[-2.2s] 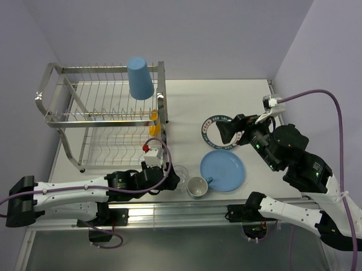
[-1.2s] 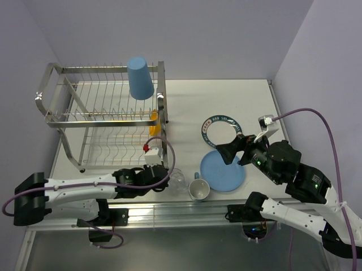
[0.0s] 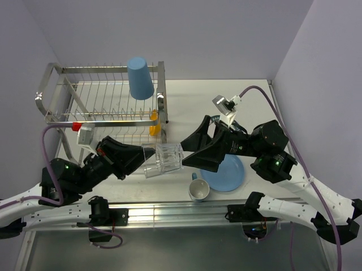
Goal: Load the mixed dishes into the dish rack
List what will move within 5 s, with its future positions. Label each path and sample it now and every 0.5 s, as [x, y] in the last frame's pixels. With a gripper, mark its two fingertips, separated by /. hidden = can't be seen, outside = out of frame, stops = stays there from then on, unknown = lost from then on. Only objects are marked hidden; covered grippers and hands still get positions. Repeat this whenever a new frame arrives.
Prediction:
clear glass tumbler: [163, 160] [160, 156] [156, 151] [147, 144] [140, 131] [135, 113] [130, 94] stops
robot's left gripper: [154, 149]/[154, 149] [154, 146]/[154, 146] [149, 140]/[149, 140] [143, 133]/[143, 134] [133, 135]/[138, 140] [118, 139]/[128, 136] [124, 146]/[140, 144] [134, 154]/[151, 155] [142, 157]/[160, 159] [160, 167]/[178, 170] [175, 177]/[194, 183]
robot's right gripper: [182, 160]/[176, 146] [179, 158]/[168, 147] [172, 150]/[163, 141] [162, 139]/[155, 131] [147, 122]/[148, 113] [127, 93]/[137, 84] [121, 86]/[137, 77] [121, 93]/[137, 83] [119, 94]/[136, 83] [123, 89]/[143, 76] [215, 93]/[236, 85]

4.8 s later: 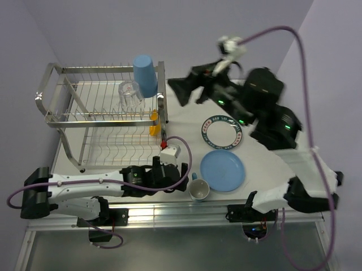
blue flower mug: [199, 189] [199, 189] [191, 192] [171, 175] [168, 170] [171, 168] [171, 169] [169, 169] [170, 171] [170, 173] [176, 173]
robot's left gripper: [169, 174]/[187, 179] [185, 183]/[198, 188] [184, 188]/[186, 189] [161, 165]/[163, 166] [167, 160]/[168, 161] [166, 157]/[167, 159] [167, 158]/[168, 159] [166, 159]/[167, 160] [166, 160]/[167, 162] [164, 156]/[172, 167] [153, 161]/[161, 172]
robot's right gripper: [168, 79]/[192, 68] [240, 129]/[254, 125] [214, 155]/[228, 153] [192, 171]/[196, 169] [186, 172]/[181, 169] [178, 178]/[171, 174] [175, 175]/[170, 170] [173, 174]/[169, 169] [173, 173]/[169, 167] [173, 175]/[168, 169] [180, 176]/[177, 169]

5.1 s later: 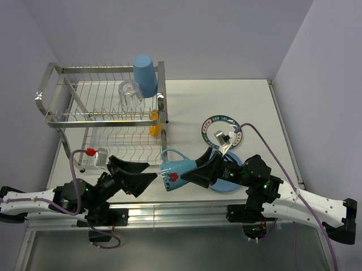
blue flower mug: [178, 172] [175, 186] [181, 210] [184, 223] [186, 229] [185, 230] [185, 231] [180, 227] [173, 207] [156, 178] [138, 160]
robot's left gripper: [149, 164]/[157, 173] [146, 167]/[156, 179] [162, 192]/[169, 208] [168, 217]/[169, 232] [168, 227]/[169, 240] [172, 226]/[172, 238] [172, 233]/[172, 234] [165, 227]/[165, 230] [161, 213]/[162, 215] [148, 187]/[150, 187] [135, 171]/[137, 171]
robot's right gripper: [181, 174]/[180, 168] [178, 188]/[181, 178] [184, 212]/[184, 200] [190, 231]/[188, 217] [189, 235]/[188, 219] [187, 235]/[185, 219] [187, 236]/[185, 220] [180, 232]/[178, 215] [173, 208]/[180, 190] [198, 177]/[210, 166] [197, 181]/[211, 171]

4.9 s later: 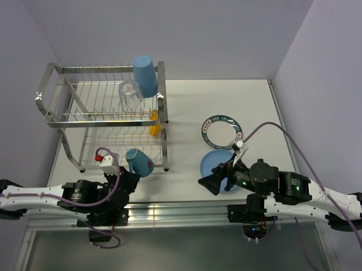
blue flower mug: [140, 163] [134, 150] [141, 144] [143, 144] stops
white plate with green lettered rim: [222, 133] [222, 133] [222, 133] [222, 133] [222, 133] [222, 133] [221, 132] [218, 130] [214, 128] [214, 129] [196, 156]
robot's left gripper: [137, 174]/[139, 174] [132, 161]/[134, 161] [138, 154]/[141, 154] [141, 154]/[144, 154] [137, 157]/[150, 155] [135, 158]/[149, 155] [135, 158]/[148, 155] [139, 159]/[150, 158] [142, 156]/[152, 156] [155, 153]/[164, 154] [160, 151]/[169, 154]
robot's right gripper: [198, 180]/[211, 170] [198, 182]/[211, 173] [202, 184]/[214, 175] [201, 183]/[214, 178] [202, 168]/[218, 170] [228, 138]/[242, 149] [225, 143]/[237, 154] [224, 139]/[228, 144] [228, 136]/[228, 136] [232, 141]/[232, 141] [219, 163]/[219, 163]

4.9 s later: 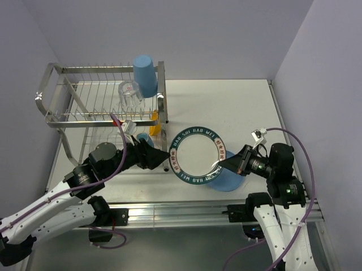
white plate with green lettered rim: [197, 155] [187, 163] [179, 161] [149, 116] [103, 58] [61, 63] [90, 70] [102, 73] [108, 80] stops
robot's left gripper: [160, 151]/[169, 154] [161, 152]/[169, 157] [163, 150]/[164, 150] [126, 107]/[127, 107] [77, 61]/[78, 61] [39, 69]/[40, 69] [74, 73]/[75, 73] [86, 71]/[87, 71] [94, 77]/[95, 77] [97, 79]/[98, 79] [90, 82]/[111, 82]
robot's right gripper: [220, 162]/[220, 162] [212, 167]/[212, 167] [203, 167]/[203, 166] [217, 154]/[221, 148] [206, 158]/[214, 157] [202, 158]/[211, 157] [202, 161]/[210, 160] stops

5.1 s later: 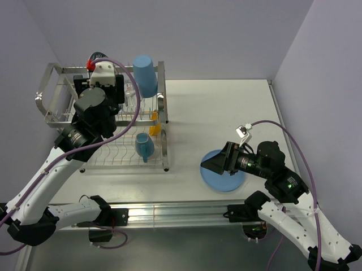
white plate with green lettered rim: [106, 82] [106, 82] [99, 81] [98, 81] [99, 81] [101, 80] [102, 82] [104, 83] [106, 82] [108, 82] [111, 82]
robot's left gripper: [88, 83]/[112, 82] [69, 87]/[97, 83] [67, 95]/[90, 91] [89, 102]/[111, 101] [79, 91]/[105, 88] [79, 78]/[102, 74] [89, 79]/[95, 78] [89, 80]/[104, 79] [92, 79]/[110, 79] [98, 78]/[115, 78] [100, 80]/[118, 81]
robot's right gripper: [201, 163]/[210, 163] [202, 158]/[214, 161] [198, 166]/[216, 170] [195, 164]/[213, 167] [195, 164]/[214, 166] [196, 162]/[214, 165] [197, 165]/[216, 167] stops

